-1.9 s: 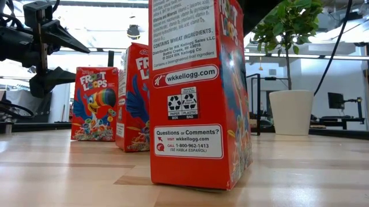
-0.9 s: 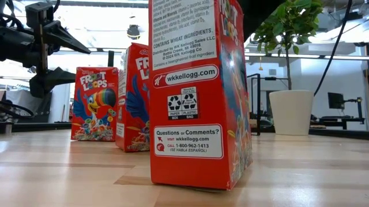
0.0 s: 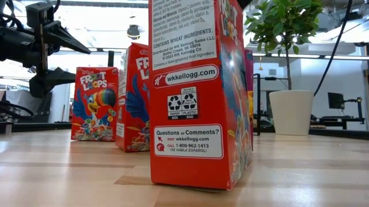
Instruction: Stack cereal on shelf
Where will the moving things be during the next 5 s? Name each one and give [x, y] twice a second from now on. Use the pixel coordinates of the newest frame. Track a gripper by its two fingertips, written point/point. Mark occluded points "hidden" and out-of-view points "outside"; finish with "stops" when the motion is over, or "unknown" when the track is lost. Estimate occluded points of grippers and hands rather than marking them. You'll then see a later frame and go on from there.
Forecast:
purple cereal box: [228, 100] [227, 100] [227, 100] [229, 92] hidden hidden hidden hidden hidden hidden hidden
right gripper: [202, 58]/[238, 60] [199, 64]/[238, 66] [208, 83]/[235, 85] [210, 74]/[236, 76] [199, 51]/[225, 53] [188, 48]/[214, 49] [178, 57]/[204, 57] [173, 66]/[199, 66] [172, 72]/[199, 72] [172, 76]/[199, 76] [172, 80]/[199, 80]

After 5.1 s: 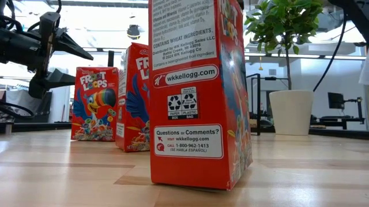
right gripper: [172, 81]/[199, 81] [171, 81]/[200, 81] [169, 82]/[203, 82] [167, 80]/[205, 80] [167, 70]/[206, 70] [165, 60]/[205, 60] [161, 52]/[202, 54] [158, 45]/[199, 47] [157, 53]/[194, 56] [158, 65]/[188, 68] [164, 65]/[190, 69]

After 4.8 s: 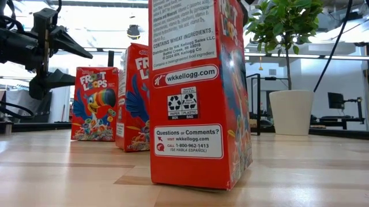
right gripper: [159, 72]/[184, 76] [173, 55]/[199, 59] [186, 52]/[212, 55] [199, 58]/[225, 60] [203, 66]/[228, 69] [205, 72]/[231, 74] [205, 74]/[231, 75] [203, 68]/[229, 70] [204, 72]/[229, 74] [203, 79]/[231, 81] [201, 83]/[231, 85]

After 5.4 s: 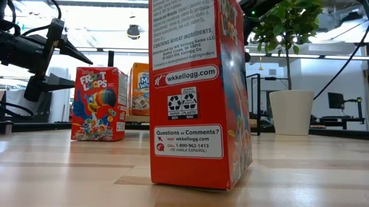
red Froot Loops box: [99, 104] [99, 104] [99, 104] [99, 104] [100, 104] [108, 104] [128, 103] [141, 103] [146, 103] [149, 103] [152, 102]
left gripper: [93, 64]/[78, 85] [93, 64]/[78, 85] [93, 61]/[79, 83] [86, 67]/[78, 90] [79, 88]/[77, 105] [89, 100]/[87, 109] [108, 103]/[106, 111] [121, 105]/[118, 113] [126, 105]/[123, 112] [129, 105]/[126, 112] [129, 105]/[126, 113]
right gripper: [199, 83]/[234, 85] [195, 74]/[232, 76] [189, 60]/[227, 62] [179, 43]/[221, 45] [174, 37]/[217, 40] [168, 40]/[211, 43] [161, 50]/[204, 53] [157, 64]/[197, 67] [158, 74]/[193, 77] [159, 82]/[188, 84] [161, 82]/[184, 85]

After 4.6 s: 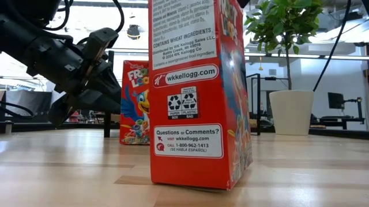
left gripper: [129, 105]/[126, 112] [129, 105]/[126, 113] [129, 107]/[124, 114] [129, 108]/[123, 115] [127, 111]/[121, 117] [125, 113]/[120, 118] [125, 113]/[120, 119] [124, 114]/[119, 120] [124, 114]/[119, 121] [124, 114]/[119, 121] [124, 104]/[120, 110]
right gripper: [160, 82]/[187, 85] [161, 82]/[183, 85] [176, 66]/[199, 69] [199, 63]/[222, 66] [208, 75]/[231, 78] [208, 82]/[231, 84] [208, 83]/[231, 85] [208, 81]/[233, 83] [210, 85]/[235, 87] [213, 90]/[238, 93] [208, 69]/[236, 72]

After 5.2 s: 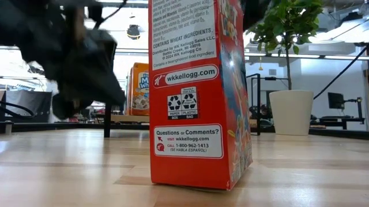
red Froot Loops box: [199, 87] [199, 87] [199, 87] [203, 86] [210, 88] [218, 88] [223, 89] [219, 91] [216, 91] stops
left gripper: [125, 99]/[120, 103] [103, 88]/[96, 98] [162, 175]/[147, 195] [211, 153]/[200, 169] [217, 146]/[208, 158] [215, 151]/[206, 162] [213, 157]/[204, 166] stops
right gripper: [205, 58]/[235, 60] [191, 28]/[231, 31] outside outside outside outside [194, 38]/[248, 31] [188, 24]/[232, 15] [186, 17]/[233, 10] [189, 28]/[243, 24] [191, 36]/[242, 36]

